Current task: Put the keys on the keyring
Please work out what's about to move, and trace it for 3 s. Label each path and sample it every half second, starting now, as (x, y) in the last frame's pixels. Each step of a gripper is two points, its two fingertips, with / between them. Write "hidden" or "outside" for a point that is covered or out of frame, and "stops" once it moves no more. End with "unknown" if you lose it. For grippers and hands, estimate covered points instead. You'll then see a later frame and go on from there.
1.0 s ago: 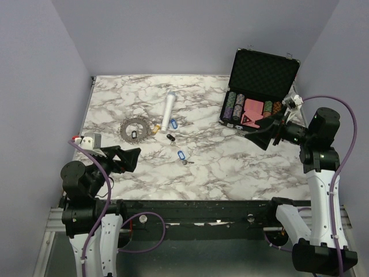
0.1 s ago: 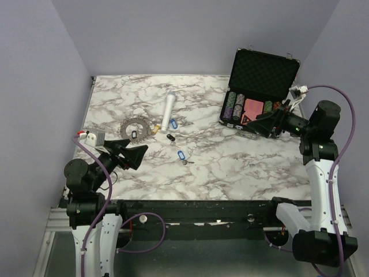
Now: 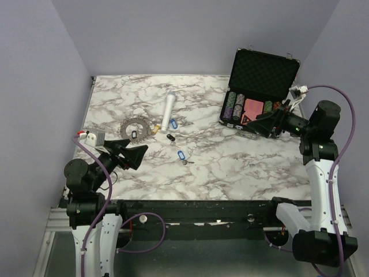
robot's left gripper: (130, 139)/(147, 144) (133, 138)/(149, 144) (123, 137)/(142, 142) stops
robot's right gripper: (249, 122)/(257, 117) (251, 118)/(260, 110) (255, 108)/(267, 106) stops

